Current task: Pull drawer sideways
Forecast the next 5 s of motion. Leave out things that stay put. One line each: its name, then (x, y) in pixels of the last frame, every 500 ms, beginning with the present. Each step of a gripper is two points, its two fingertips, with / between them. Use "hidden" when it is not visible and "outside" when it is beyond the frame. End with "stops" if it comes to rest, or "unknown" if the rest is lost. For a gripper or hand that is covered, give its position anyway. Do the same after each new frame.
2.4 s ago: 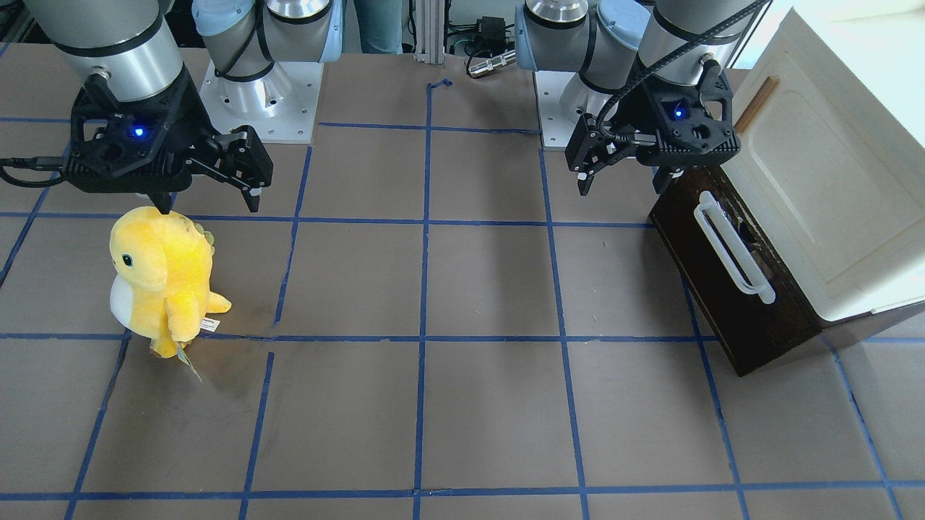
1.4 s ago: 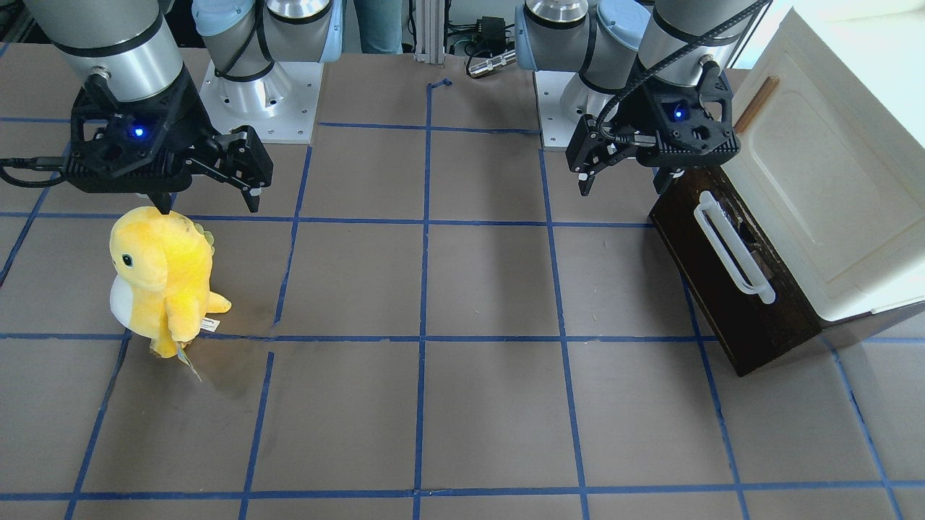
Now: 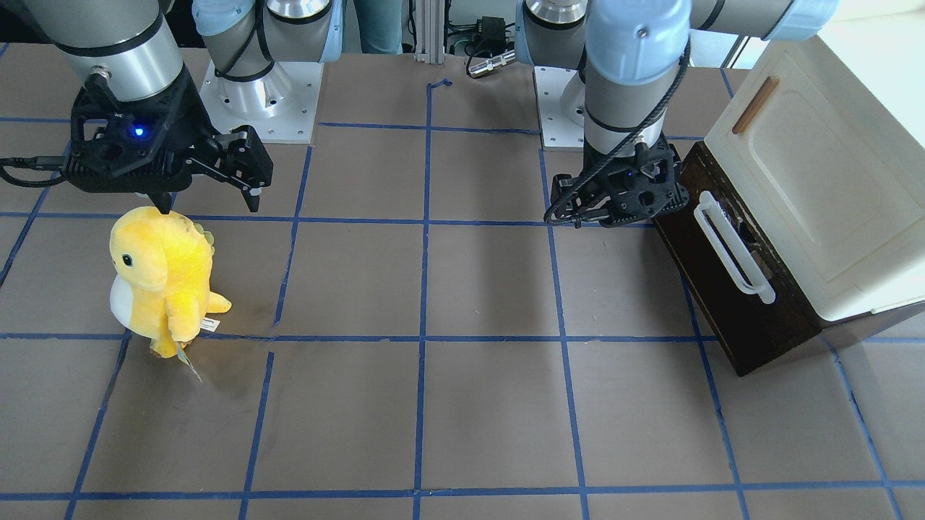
robot's left gripper: (642, 205)/(579, 222) (659, 224)/(603, 248) (678, 241)/(630, 265) (694, 242)/(651, 263) (707, 243)/(665, 262) (721, 242)/(679, 262) (736, 239)/(694, 259) (738, 240)/(703, 257) (733, 241)/(714, 249) stops

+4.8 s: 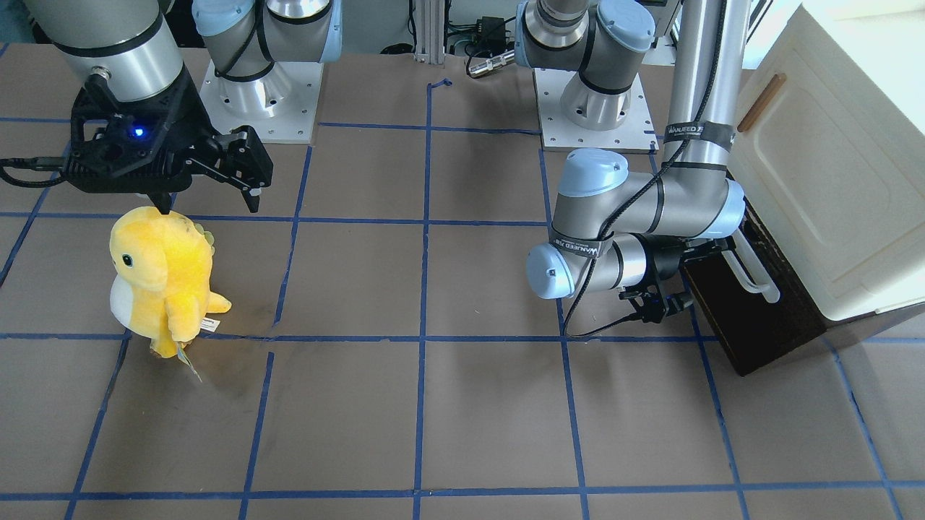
dark brown drawer with white handle: (779, 253) (775, 254) (771, 255) (767, 256) (763, 256) (759, 257) (756, 258) (752, 258) (749, 258) stops
robot's left gripper: (731, 241)/(721, 246) (729, 244)/(719, 248) (723, 245)/(713, 250) (715, 246)/(706, 251) (713, 246)/(704, 250) (706, 247)/(698, 251) (703, 247)/(695, 252) (698, 247)/(689, 252) (694, 247)/(685, 252) (688, 247)/(680, 252) (682, 248)/(674, 252)

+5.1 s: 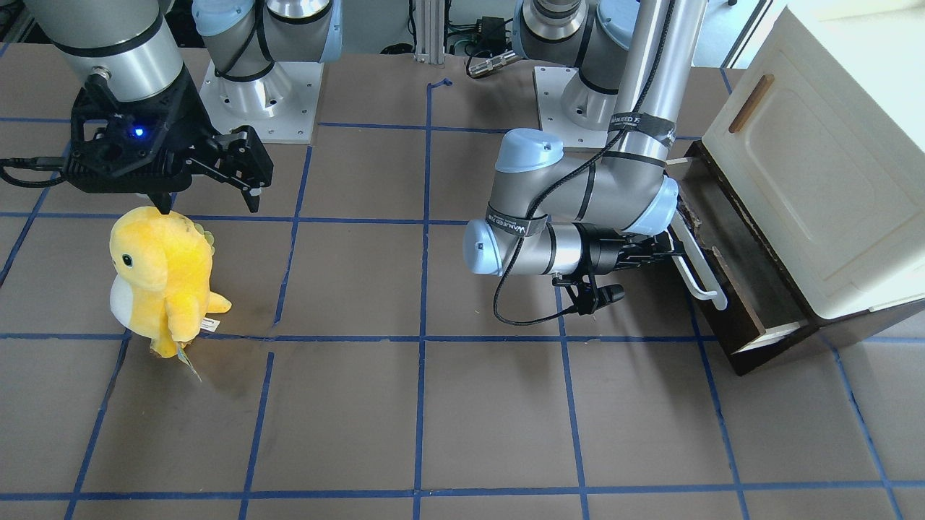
dark brown drawer with white handle: (741, 259) (741, 259) (741, 260) (740, 260) (738, 261) (736, 261) (732, 262) (728, 262) stops
robot's left gripper: (682, 248)/(674, 252) (681, 249)/(672, 253) (682, 253)/(673, 257) (682, 253)/(673, 258) (679, 253)/(671, 258) (675, 254)/(666, 259) (669, 255)/(661, 260) (663, 257)/(655, 262) (659, 258)/(651, 262) stops

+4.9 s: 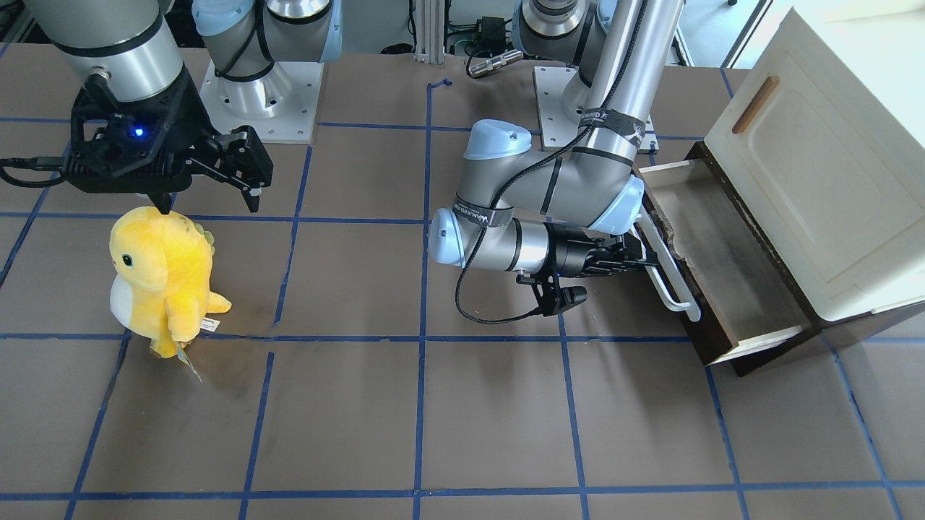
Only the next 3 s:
robot's left gripper: (656, 259)/(648, 264) (661, 251)/(631, 269) (636, 249)/(585, 269) (639, 217)/(575, 233) (646, 168)/(577, 179) (661, 168)/(594, 176) (664, 191)/(595, 195)

